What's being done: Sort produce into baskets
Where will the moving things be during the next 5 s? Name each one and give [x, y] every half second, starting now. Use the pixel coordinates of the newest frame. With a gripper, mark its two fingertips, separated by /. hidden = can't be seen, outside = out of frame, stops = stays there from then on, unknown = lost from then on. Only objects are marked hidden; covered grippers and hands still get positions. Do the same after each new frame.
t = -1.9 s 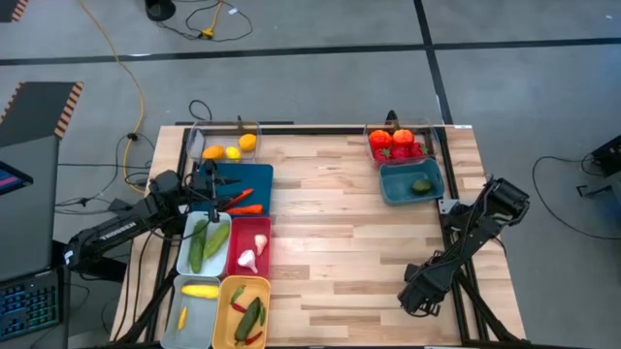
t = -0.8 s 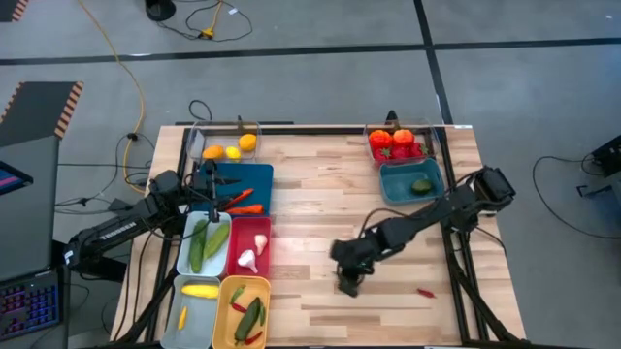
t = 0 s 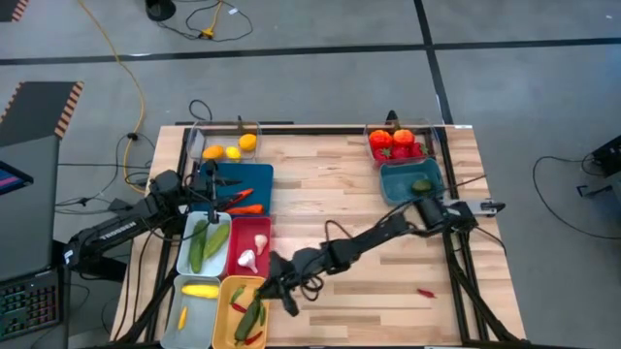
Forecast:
small red chili pepper: [426, 293] [426, 293] [426, 293] [426, 293] hidden hidden hidden hidden hidden [343, 316] [343, 316]
robot's right gripper: [254, 300]/[254, 296] [246, 303]/[243, 292] [293, 290]/[290, 279] [377, 266]/[381, 255] [418, 293]/[423, 282] [429, 304]/[435, 294] [429, 298]/[435, 289] [429, 299]/[431, 297] [405, 305]/[405, 304] [334, 287]/[334, 287] [333, 298]/[335, 295]

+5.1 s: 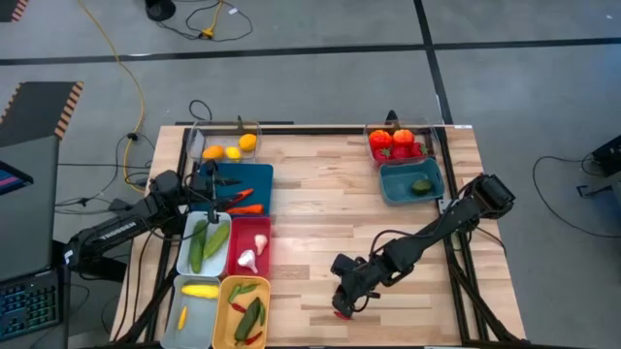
robot's right gripper: [333, 299]/[336, 294] [335, 308]/[339, 296] [329, 321]/[332, 309] [326, 323]/[329, 311] [335, 322]/[337, 309] [335, 319]/[337, 306] [337, 324]/[339, 312] [332, 318]/[333, 315] [287, 297]/[288, 293] [263, 286]/[263, 283] [236, 299]/[236, 296]

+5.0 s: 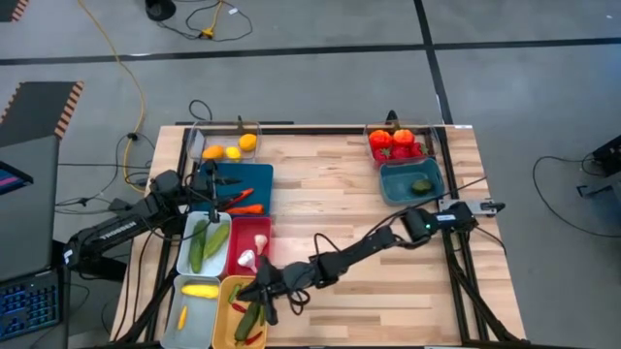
robot's right gripper: [236, 299]/[236, 296] [234, 296]/[234, 286] [263, 271]/[263, 271] [345, 229]/[345, 228] [369, 209]/[369, 208] [380, 205]/[380, 204] [389, 203]/[389, 202] stops

